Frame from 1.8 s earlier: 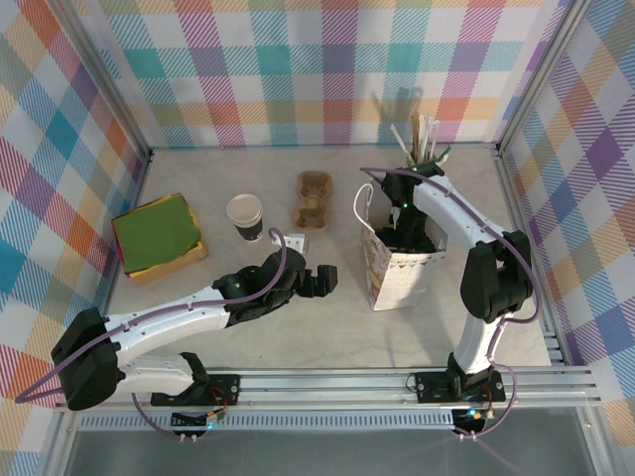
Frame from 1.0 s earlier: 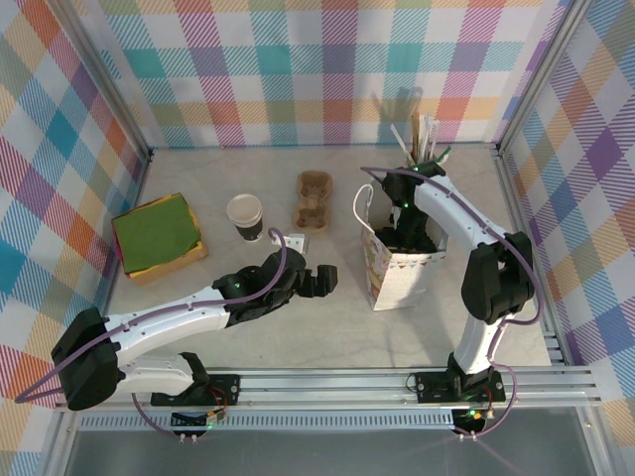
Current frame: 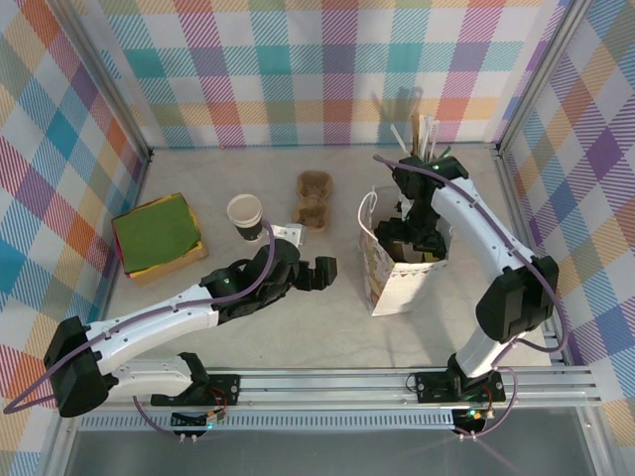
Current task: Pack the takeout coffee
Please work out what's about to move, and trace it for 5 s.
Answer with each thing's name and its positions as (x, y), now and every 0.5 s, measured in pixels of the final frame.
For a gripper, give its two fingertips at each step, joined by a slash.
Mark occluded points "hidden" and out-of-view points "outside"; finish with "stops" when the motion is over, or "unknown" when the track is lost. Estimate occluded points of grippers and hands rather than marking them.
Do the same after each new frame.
robot's left gripper: (296, 257)/(330, 261) (292, 254)/(328, 258) (290, 254)/(326, 258) (290, 250)/(326, 254) (287, 244)/(324, 249) (263, 230)/(303, 232) (223, 219)/(264, 213) (259, 215)/(297, 211) (267, 209)/(304, 204) stops
robot's right gripper: (382, 257)/(421, 261) (383, 250)/(422, 254) (383, 243)/(421, 248) (392, 229)/(425, 233) (413, 203)/(455, 207) (418, 197)/(461, 202) (387, 152)/(427, 157) (439, 135)/(460, 145) (445, 148)/(459, 155) (447, 147)/(457, 153) (447, 152)/(453, 155)

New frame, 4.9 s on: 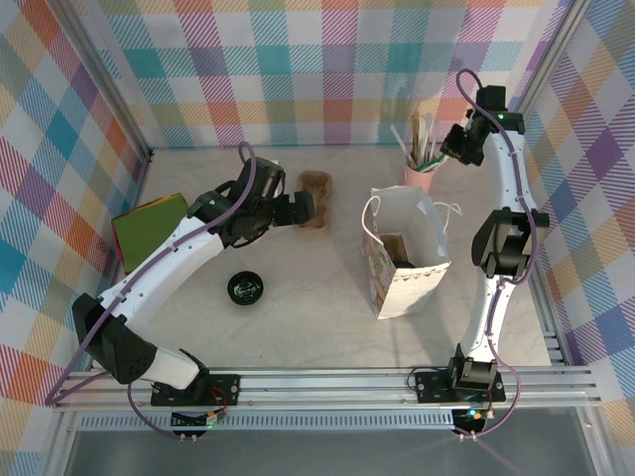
green straw: (433, 163) (433, 162) (433, 148) (433, 135) (433, 144) (431, 186) (423, 226) hidden hidden hidden hidden
robot's left gripper: (269, 211)/(306, 206) (269, 211)/(306, 206) (268, 211)/(306, 206) (267, 210)/(304, 205) (262, 213)/(299, 209) (255, 217)/(292, 213) (244, 225)/(281, 221) (239, 229)/(276, 224) (239, 233)/(277, 228) (189, 237)/(223, 223) (173, 226)/(193, 216)
robot's right gripper: (446, 152)/(453, 156) (448, 147)/(453, 150) (451, 149)/(451, 149) (461, 126)/(461, 126) (458, 110)/(458, 110) (479, 164)/(479, 164) (458, 226)/(458, 226) (398, 216)/(417, 218) (394, 194)/(434, 195) (370, 186)/(408, 185) (362, 188)/(399, 184)

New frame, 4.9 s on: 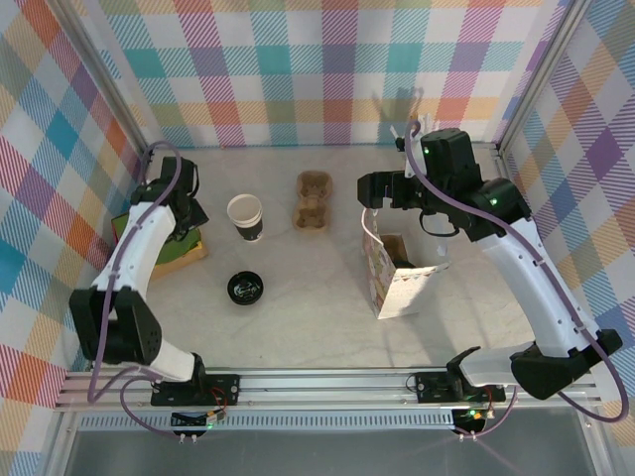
robot's left gripper: (170, 232)/(192, 220) (181, 230)/(194, 225) (183, 234)/(193, 230) (184, 235)/(195, 231) (185, 233)/(197, 228) (186, 230)/(200, 225) (189, 228)/(199, 224) (192, 227)/(194, 226) (186, 222)/(186, 222) (191, 230)/(191, 230) (193, 232)/(194, 232)

